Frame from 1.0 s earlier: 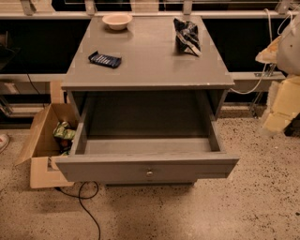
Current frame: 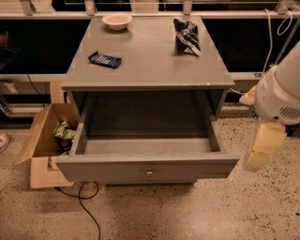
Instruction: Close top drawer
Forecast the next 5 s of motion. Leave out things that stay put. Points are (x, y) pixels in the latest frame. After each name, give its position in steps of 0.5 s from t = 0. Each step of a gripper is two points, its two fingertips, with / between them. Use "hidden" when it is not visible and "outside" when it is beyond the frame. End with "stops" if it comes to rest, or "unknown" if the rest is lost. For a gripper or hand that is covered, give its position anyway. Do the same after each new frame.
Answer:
gray top drawer: (148, 140) (148, 140) (148, 140) (148, 140) (148, 140) (148, 139) (148, 138) (148, 134) (148, 134) (148, 131) (148, 128)
robot gripper: (240, 100)/(250, 168) (228, 129)/(236, 189) (211, 153)/(219, 202) (207, 170)/(212, 191) (196, 185)/(203, 186) (190, 179)/(192, 182) (182, 168)/(183, 172) (179, 165)/(181, 169) (179, 163)/(180, 166) (179, 159)/(180, 163) (180, 157)/(181, 161)

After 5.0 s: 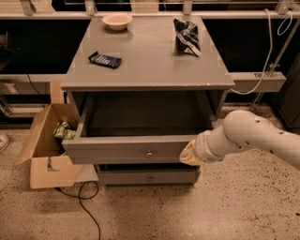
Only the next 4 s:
gray top drawer: (148, 128) (147, 126) (147, 123) (147, 121) (147, 119) (147, 117) (147, 115) stops
robot gripper: (180, 157)/(181, 161) (179, 151)/(180, 154) (178, 144)/(178, 147) (177, 138)/(178, 141) (177, 133)/(178, 136) (176, 128)/(177, 131) (175, 123)/(176, 127) (175, 122)/(177, 125) (180, 123)/(181, 126)

